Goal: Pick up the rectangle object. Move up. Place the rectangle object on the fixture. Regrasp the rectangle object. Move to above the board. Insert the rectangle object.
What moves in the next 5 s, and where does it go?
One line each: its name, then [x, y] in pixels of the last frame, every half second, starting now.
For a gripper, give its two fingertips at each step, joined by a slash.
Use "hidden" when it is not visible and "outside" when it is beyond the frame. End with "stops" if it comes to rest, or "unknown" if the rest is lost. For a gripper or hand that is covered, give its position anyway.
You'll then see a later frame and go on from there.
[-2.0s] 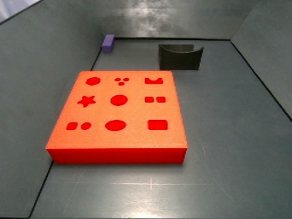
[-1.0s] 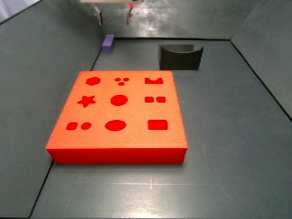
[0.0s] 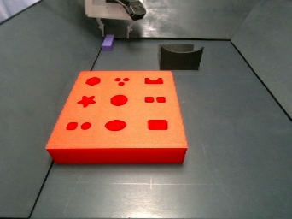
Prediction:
purple rectangular block: [108, 43] [111, 43] [113, 44] [114, 44] [114, 44] [117, 46] [118, 46] [116, 43] [115, 29] hidden hidden
gripper: [127, 38]/[106, 36] [129, 40]/[108, 39] [137, 41]/[116, 39] [135, 44]/[116, 40] [133, 48]/[116, 43] [128, 46]/[120, 43] [129, 46]/[121, 43] [128, 42]/[120, 40] [127, 30]/[119, 28] [127, 15]/[118, 14] outside

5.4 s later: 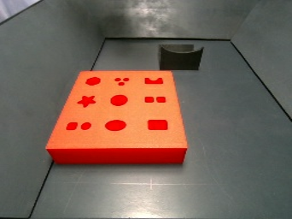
purple rectangular block: hidden hidden hidden [167, 0] [174, 0] [182, 3] [182, 24] [181, 45] [181, 49] stops
gripper: outside outside outside outside [182, 3]/[168, 3] [189, 7]/[176, 7] [186, 33]/[174, 33] [185, 53]/[174, 53] [190, 57]/[169, 57] [196, 43]/[170, 43] [199, 24]/[171, 24]

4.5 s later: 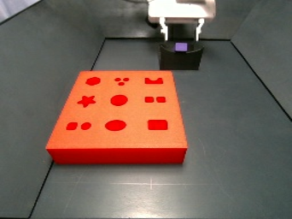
gripper: [196, 43]/[170, 43] [199, 24]/[171, 24] [207, 7]/[174, 6] [209, 2]/outside [208, 2]/outside outside outside outside outside [196, 21]/[167, 21] [193, 38]/[166, 38]

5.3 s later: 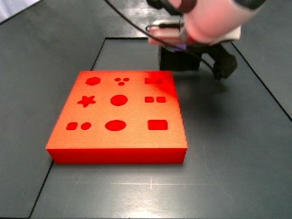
purple rectangular block: [180, 51] hidden hidden [182, 21] [181, 3] hidden hidden hidden hidden hidden [169, 4]
gripper: [192, 47]/[166, 48] [193, 49]/[167, 49] [186, 45]/[174, 45] [188, 24]/[175, 23] [191, 2]/[177, 1] outside outside outside outside outside outside

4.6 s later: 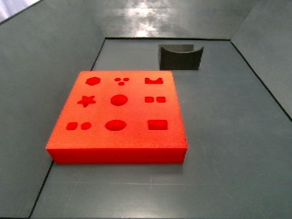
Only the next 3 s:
purple rectangular block: hidden [169, 4] [163, 42] [160, 70] [161, 84] [163, 98] [163, 106]
gripper: outside outside [177, 44]/[151, 44] [172, 77]/[148, 78] [168, 99]/[145, 99] [171, 100]/[148, 101] [178, 113]/[157, 114]

